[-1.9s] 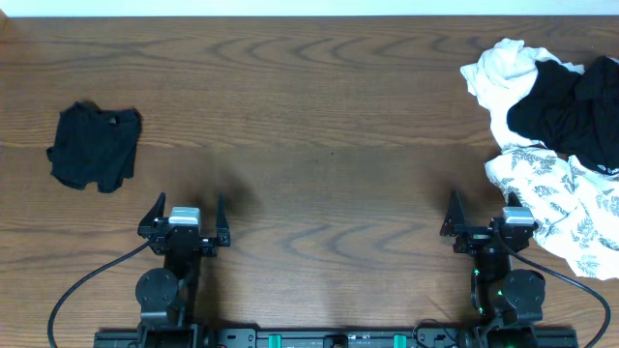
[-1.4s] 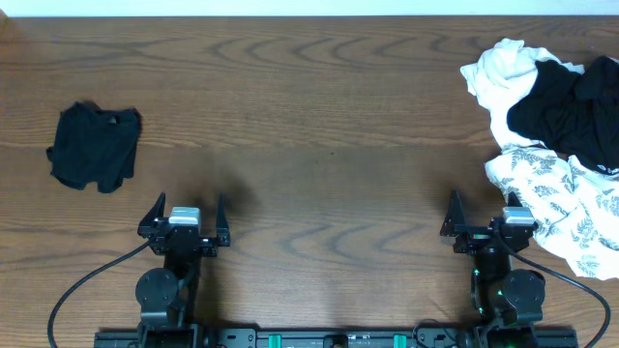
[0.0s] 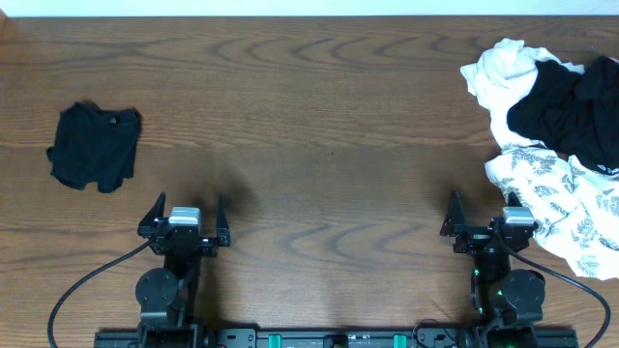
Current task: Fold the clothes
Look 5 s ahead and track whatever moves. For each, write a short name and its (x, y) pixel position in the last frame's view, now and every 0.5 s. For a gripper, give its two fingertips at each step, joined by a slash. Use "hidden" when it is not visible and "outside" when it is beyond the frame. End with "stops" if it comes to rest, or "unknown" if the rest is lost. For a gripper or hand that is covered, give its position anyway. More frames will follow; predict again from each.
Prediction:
robot's left gripper: (166, 195)/(219, 197) (169, 195)/(220, 196) (168, 195)/(218, 191) (177, 182)/(228, 177) (186, 165)/(237, 166) stops
robot's right gripper: (455, 191)/(508, 194) (455, 191)/(507, 194) (460, 178)/(512, 183) (454, 136)/(510, 139) (456, 102)/(514, 102) (574, 31)/outside (608, 69)/outside (592, 77)/outside (584, 83)/(615, 93) (598, 85)/(602, 86) outside

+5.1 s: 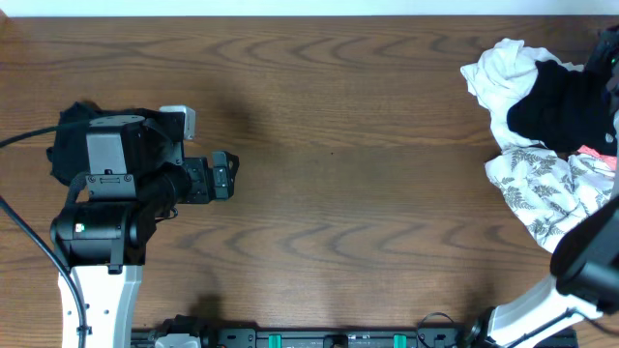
black t-shirt with white logo: (570, 105) (529, 94) (442, 114) (393, 137) (382, 139) (374, 122) (403, 104) (440, 86) (406, 74) (411, 82) (430, 80)
robot's right gripper: (617, 34)/outside (503, 36)/(504, 35) (389, 67)/(389, 66) (337, 102)/(338, 101) (327, 103)/(328, 102) (325, 67)/(326, 66) outside outside outside outside outside

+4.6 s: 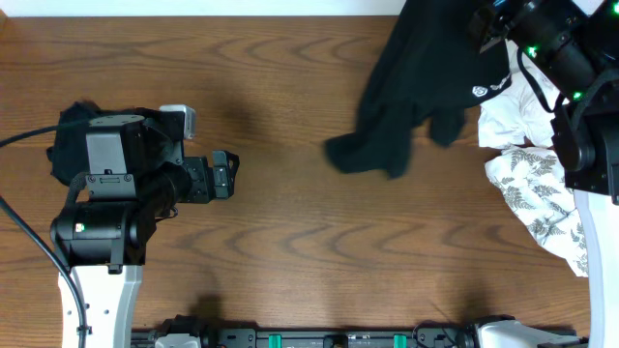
black t-shirt with white logo: (427, 78) (431, 80) (435, 82) (441, 82) (437, 77) (411, 69) (385, 62) (363, 58) (349, 61) (346, 61) (340, 55)
robot's left gripper: (184, 161)/(235, 162) (184, 160)/(235, 161) (189, 158)/(239, 159) (191, 156)/(241, 158) (217, 144)/(264, 150) (239, 138)/(285, 152) (308, 149)/(350, 171) (368, 156)/(403, 185) (354, 138)/(390, 164) (335, 129)/(372, 152) (308, 114)/(352, 124)

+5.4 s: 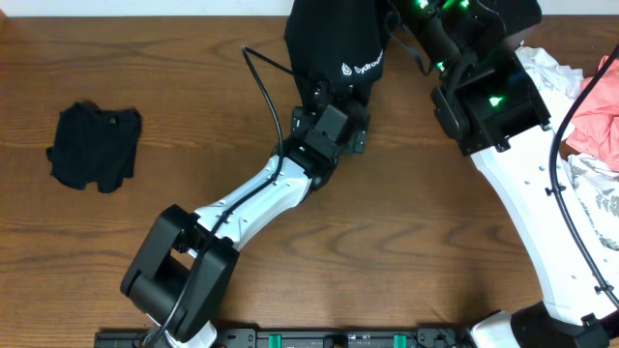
black t-shirt with white logo: (336, 52) (340, 53) (351, 57) (362, 65) (370, 63) (357, 61) (361, 62) (375, 60) (384, 58) (372, 59) (364, 57)
robot's left gripper: (309, 111)/(353, 119) (332, 109)/(333, 109) (355, 135)/(382, 144) (375, 150)/(404, 164) (370, 137)/(404, 151) (366, 127)/(401, 140) (354, 127)/(393, 139) (348, 135)/(388, 143) (353, 133)/(394, 141) (366, 134)/(407, 144) (350, 119)/(395, 125)

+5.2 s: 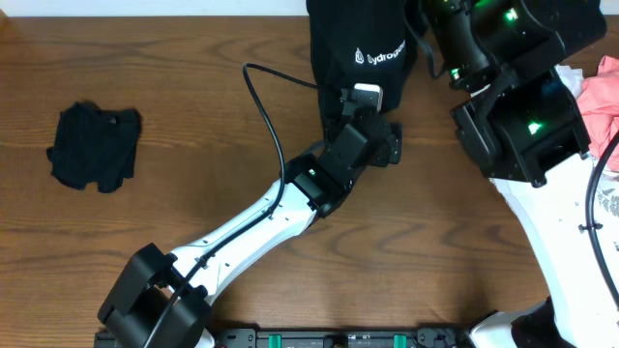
black t-shirt with white logo: (361, 56) (360, 56) (369, 55) (369, 55) (369, 58) (376, 82) (384, 95) (370, 97) (357, 113) (362, 152) (359, 182)
robot's left gripper: (350, 117)/(395, 124) (346, 115)/(390, 120) (345, 114)/(388, 119) (360, 115)/(368, 116) (357, 121)/(358, 122) (323, 134)/(324, 134) (267, 123)/(268, 123) (195, 106)/(196, 106) (167, 106)/(169, 105) (156, 132)/(158, 132) (154, 152)/(155, 152)
robot's right gripper: outside outside outside outside outside outside outside outside (510, 26)/(510, 26) (527, 84)/(527, 84) (534, 125)/(536, 126)

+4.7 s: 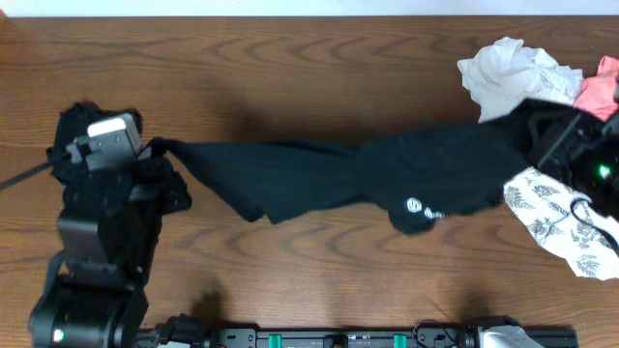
black t-shirt with white logo: (368, 172) (354, 189) (356, 168) (357, 156) stops
robot's left gripper: (153, 149)/(155, 149) (174, 138)/(176, 137) (197, 106)/(238, 101) (211, 139)/(250, 136) (226, 135)/(263, 132) (245, 130)/(278, 131) (237, 137)/(270, 137) (230, 133)/(264, 131) (231, 134)/(264, 130) (242, 123)/(273, 117) (251, 115)/(264, 112)
robot's right gripper: (536, 121)/(537, 121) (513, 111)/(517, 113) (435, 35)/(480, 57) (437, 94)/(483, 103) (416, 114)/(456, 101) (404, 140)/(440, 124) stops

